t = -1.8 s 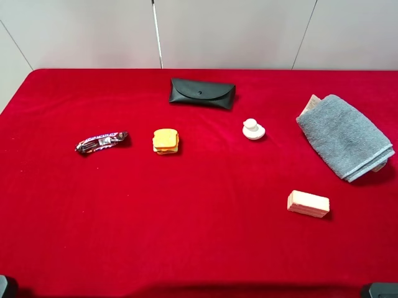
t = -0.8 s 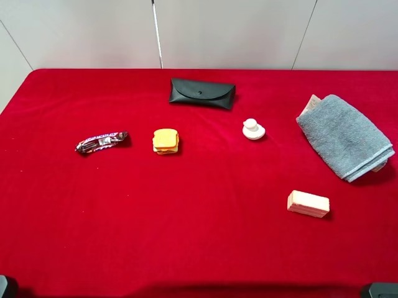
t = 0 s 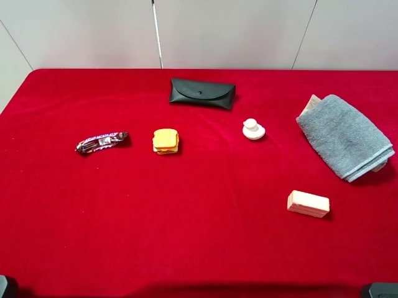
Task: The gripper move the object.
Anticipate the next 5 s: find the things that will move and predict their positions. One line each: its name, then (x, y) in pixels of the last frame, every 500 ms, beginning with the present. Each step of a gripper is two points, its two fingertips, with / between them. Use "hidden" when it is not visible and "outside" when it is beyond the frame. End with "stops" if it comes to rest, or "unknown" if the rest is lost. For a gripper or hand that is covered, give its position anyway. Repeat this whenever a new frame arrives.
black robot gripper: outside outside outside outside outside (370, 92)/(386, 83) (339, 87)/(354, 77) (304, 92)/(318, 80) (269, 96)/(282, 83) (253, 109)/(265, 94) (250, 125)/(261, 109)

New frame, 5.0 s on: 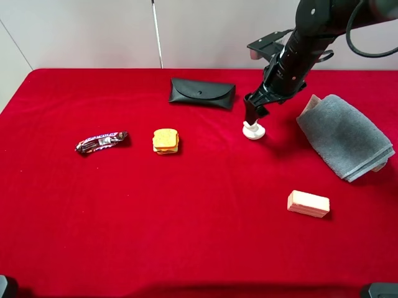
white toy duck: (254, 129) (254, 129) (254, 129) (255, 129) (257, 127) (258, 126) (258, 124) (248, 122) (218, 134) (175, 160) hidden
black robot gripper: (250, 124)/(262, 108) (244, 132)/(258, 116) (244, 138)/(258, 121) (246, 139)/(257, 124) (250, 136)/(257, 126) (252, 135)/(257, 126) (251, 133)/(257, 124) (241, 132)/(247, 122) (211, 146)/(218, 134) (169, 172)/(175, 159) (151, 189)/(156, 174)

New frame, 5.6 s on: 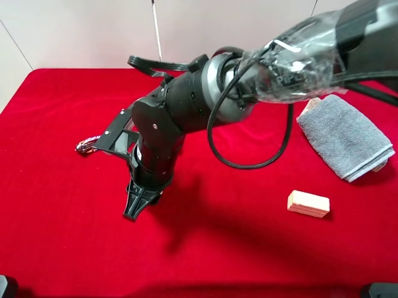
black robot gripper: (149, 200)/(154, 186) (147, 201)/(152, 187) (147, 201)/(152, 187) (147, 202)/(152, 187) (143, 213)/(153, 182) (144, 217)/(155, 181) (160, 215)/(169, 173) (218, 211)/(221, 157) (290, 201)/(300, 156) (360, 189)/(383, 162) outside

